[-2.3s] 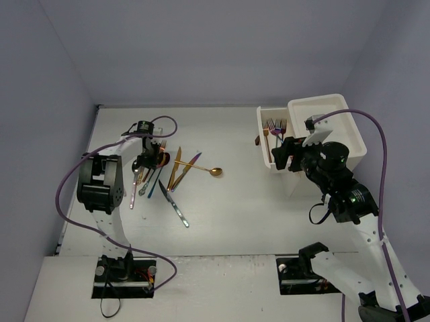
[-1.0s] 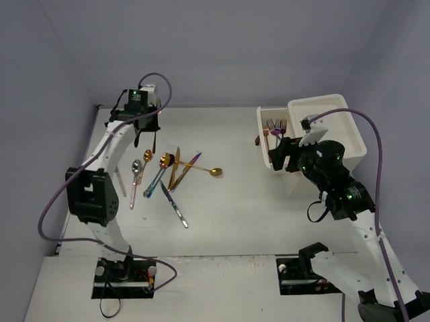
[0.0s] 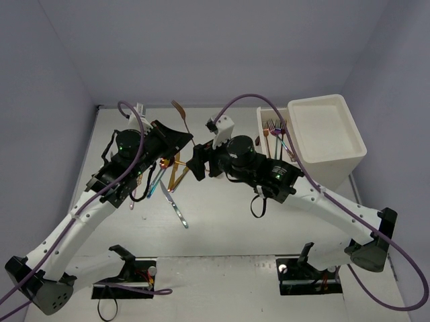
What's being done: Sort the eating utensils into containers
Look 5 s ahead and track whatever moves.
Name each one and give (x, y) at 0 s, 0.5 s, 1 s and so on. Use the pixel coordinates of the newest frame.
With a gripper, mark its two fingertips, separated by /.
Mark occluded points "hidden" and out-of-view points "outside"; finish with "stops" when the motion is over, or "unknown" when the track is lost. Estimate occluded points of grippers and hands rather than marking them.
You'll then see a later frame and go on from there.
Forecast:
copper fork: (184, 121) (183, 125) (195, 125) (239, 115) (277, 114) (275, 135) (274, 135) (274, 135) hidden hidden hidden
white plastic drawer cabinet: (320, 144) (320, 144) (320, 144) (320, 144) (320, 144) (320, 144) (320, 144) (320, 144) (326, 143) (333, 142) (335, 142)
white drawer with brown handle: (279, 140) (279, 140) (279, 140) (279, 140) (279, 140) (279, 140) (279, 140) (279, 140) (285, 140) (292, 141) (295, 141)
robot's left gripper: (190, 134)/(190, 134) (190, 139)/(190, 139) (173, 151)/(186, 146) (119, 162)/(139, 158) (121, 179)/(144, 180) stops
robot's right gripper: (189, 162)/(205, 153) (196, 157)/(196, 157) (204, 159)/(204, 159) (249, 141)/(249, 141) (285, 141)/(285, 141) (276, 149)/(284, 149) (249, 139)/(263, 136) (236, 148)/(251, 144) (252, 143)/(268, 140) (258, 141)/(275, 139) (259, 139)/(276, 137)

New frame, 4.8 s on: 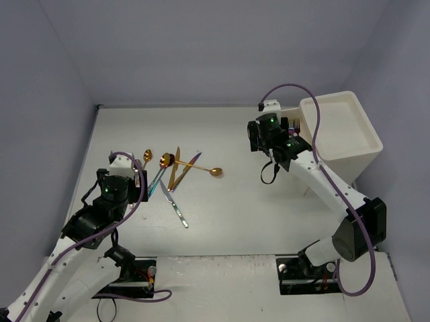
copper fork: hidden hidden (289, 136) (289, 136) (282, 135) (267, 137) (266, 138) (265, 138) (279, 138) hidden hidden
white plastic drawer cabinet: (335, 142) (335, 142) (335, 142) (335, 142) (326, 145) (313, 146) stops
white drawer with brown handle: (295, 141) (295, 141) (295, 141) (295, 141) (286, 139) (273, 141) (271, 142) (271, 142) (290, 139) (298, 139) (298, 139)
robot's left gripper: (121, 181)/(143, 182) (121, 182)/(143, 182) (124, 182)/(146, 183) (127, 182)/(149, 184) (129, 182)/(151, 184) (171, 159)/(190, 164) (222, 142)/(235, 150) (243, 136)/(250, 148) (268, 130)/(272, 142) (276, 137)/(279, 148) (267, 142)/(271, 154)
robot's right gripper: (259, 141)/(276, 140) (263, 131)/(281, 128) (299, 124)/(319, 125) (304, 128)/(312, 129) (297, 128)/(299, 128) (284, 131)/(286, 131) stops

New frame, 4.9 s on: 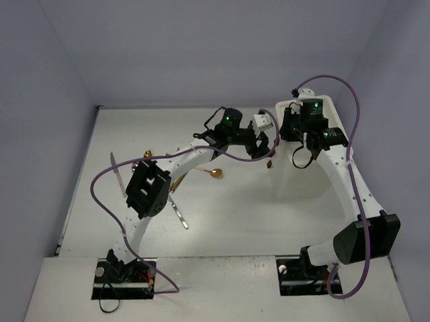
white drawer with brown handle: (292, 152) (291, 152) (291, 152) (291, 152) (291, 152) (289, 152) (280, 152) (269, 153) stops
robot's left gripper: (269, 141)/(273, 153) (269, 148)/(272, 159) (271, 149)/(273, 158) (274, 150)/(274, 154) (273, 149)/(275, 155) (273, 153)/(273, 153) (262, 153)/(262, 153) (245, 154)/(245, 154) (232, 151)/(237, 163) (195, 125)/(209, 138) (118, 165)/(142, 169)
robot's right gripper: (280, 131)/(283, 131) (280, 131)/(282, 131) (279, 131)/(282, 131) (279, 131)/(282, 131) (279, 131)/(282, 131) (279, 131)/(282, 131) (281, 131)/(283, 131) (281, 130)/(284, 131) (281, 130)/(288, 130) (272, 118)/(290, 117) (211, 149)/(227, 141)

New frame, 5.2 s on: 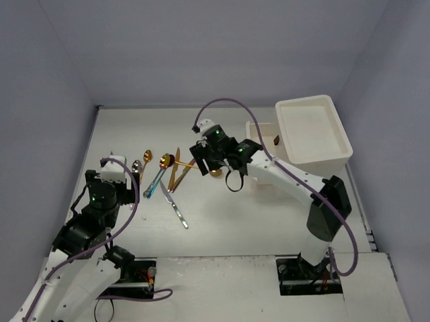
long gold spoon: (203, 168) (203, 168) (202, 169) (211, 164) (240, 151) (258, 149) (263, 157) (260, 158) (260, 158) (260, 158) hidden
silver spoon with pink handle: (135, 182) (135, 182) (135, 182) (135, 182) (135, 182) (135, 182) (135, 182) (135, 182) (135, 182) (139, 175) (147, 158)
robot's left gripper: (109, 178)/(134, 180) (103, 183)/(129, 183) (103, 182)/(129, 182) (104, 181)/(129, 181) (104, 182)/(129, 182) (104, 182)/(129, 182) (110, 180)/(133, 181) (122, 176)/(139, 176) (130, 186)/(141, 185) (136, 184)/(137, 184) (141, 162)/(142, 162)
robot's right gripper: (202, 166)/(215, 158) (201, 174)/(209, 167) (199, 173)/(205, 168) (203, 177)/(203, 177) (222, 141)/(222, 141) (258, 147)/(258, 147) (256, 147)/(265, 146) (250, 148)/(260, 146) (250, 157)/(260, 154) (250, 158)/(259, 156) (234, 164)/(245, 160)

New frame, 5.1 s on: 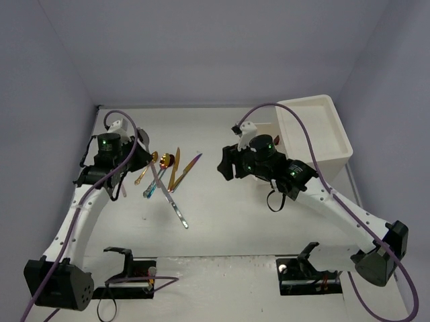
silver spoon with pink handle: (149, 155) (175, 151) (179, 149) (186, 149) (219, 148) (251, 147) (264, 149) stops
small ornate gold spoon: (148, 166) hidden hidden hidden hidden (148, 166) (148, 166) (148, 166) (148, 166) (149, 166) (152, 158)
robot's left gripper: (151, 157)/(152, 156) (182, 152)/(183, 152) (182, 152)/(183, 152) (181, 156)/(185, 154) (145, 163)/(161, 160) (135, 179)/(152, 178) (138, 176)/(154, 176) (136, 163)/(149, 166) (142, 168)/(152, 171) (150, 167)/(150, 167) (151, 159)/(151, 159)
robot's right gripper: (219, 167)/(231, 162) (179, 176)/(191, 168) (182, 172)/(192, 166) (188, 167)/(189, 167) (233, 158)/(234, 158) (267, 154)/(268, 154) (258, 153)/(269, 152) (259, 146)/(271, 144) (254, 156)/(266, 154) (254, 159)/(265, 156) (245, 163)/(256, 159)

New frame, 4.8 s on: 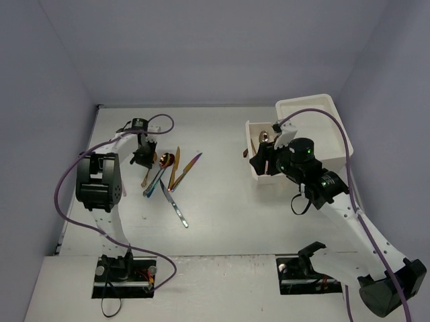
small ornate gold spoon: (150, 167) (161, 146) (181, 149) (184, 152) (193, 149) (223, 153) (253, 157) (261, 159) (261, 159) hidden hidden
robot's left gripper: (150, 167)/(150, 167) (166, 147)/(166, 147) (183, 150)/(183, 150) (184, 154)/(184, 154) (170, 165)/(181, 161) (149, 182)/(164, 182) (148, 189)/(163, 191) (145, 182)/(158, 184) (146, 171)/(158, 174) (151, 172)/(158, 174) (155, 171)/(157, 172)
robot's right gripper: (251, 161)/(262, 157) (219, 170)/(231, 163) (184, 180)/(197, 171) (190, 171)/(190, 171) (202, 167)/(202, 167) (250, 152)/(250, 152) (260, 154)/(265, 154) (256, 148)/(267, 147) (256, 156)/(267, 154) (256, 161)/(267, 158) (256, 161)/(268, 158)

